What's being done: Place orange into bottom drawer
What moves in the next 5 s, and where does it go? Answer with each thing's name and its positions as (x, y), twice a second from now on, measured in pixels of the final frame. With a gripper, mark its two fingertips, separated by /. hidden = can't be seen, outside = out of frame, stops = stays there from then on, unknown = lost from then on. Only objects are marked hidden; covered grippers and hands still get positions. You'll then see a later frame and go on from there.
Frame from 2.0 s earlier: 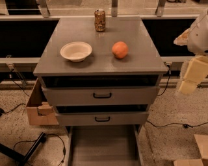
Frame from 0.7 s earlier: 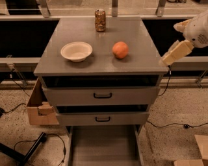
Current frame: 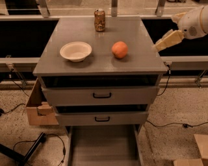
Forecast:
orange: (120, 50) (120, 50) (120, 50) (120, 50) (119, 50) (117, 50) (113, 50) (113, 45) (120, 32) (144, 29) (172, 39)
robot gripper: (153, 49)/(172, 18) (148, 50)/(164, 20) (136, 53)/(149, 25) (124, 57)/(134, 30) (115, 61)/(123, 36) (108, 62)/(115, 41) (106, 61)/(112, 43) (106, 54)/(112, 38) (113, 41)/(119, 25) (136, 38)/(143, 21) (162, 48)/(171, 30)

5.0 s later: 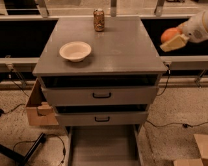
orange: (172, 39) (191, 65) (193, 84) (185, 97) (174, 101) (154, 121) (136, 135) (133, 140) (132, 142) (130, 142) (129, 143)
robot gripper: (162, 48)/(171, 30) (180, 73)/(190, 56) (182, 92)/(192, 77) (174, 103)/(184, 90) (164, 108)/(174, 96) (145, 126)/(153, 117) (128, 138)/(134, 132) (125, 143)/(130, 138) (123, 144)/(129, 140) (122, 143)/(127, 141) (121, 142)/(127, 143)

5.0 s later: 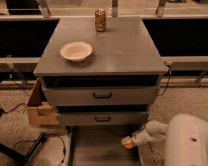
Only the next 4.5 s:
orange: (129, 143) (126, 146) (123, 149) (121, 152) (119, 152) (118, 153) (117, 153) (111, 153) (109, 153) (109, 153)
robot gripper: (121, 142)/(127, 143) (119, 145)/(124, 146) (116, 148)/(121, 149) (114, 150)/(119, 152) (112, 151)/(117, 153) (110, 152)/(116, 153) (108, 152)/(115, 155) (106, 151)/(115, 157) (106, 151)/(116, 157) (111, 156)/(123, 156)

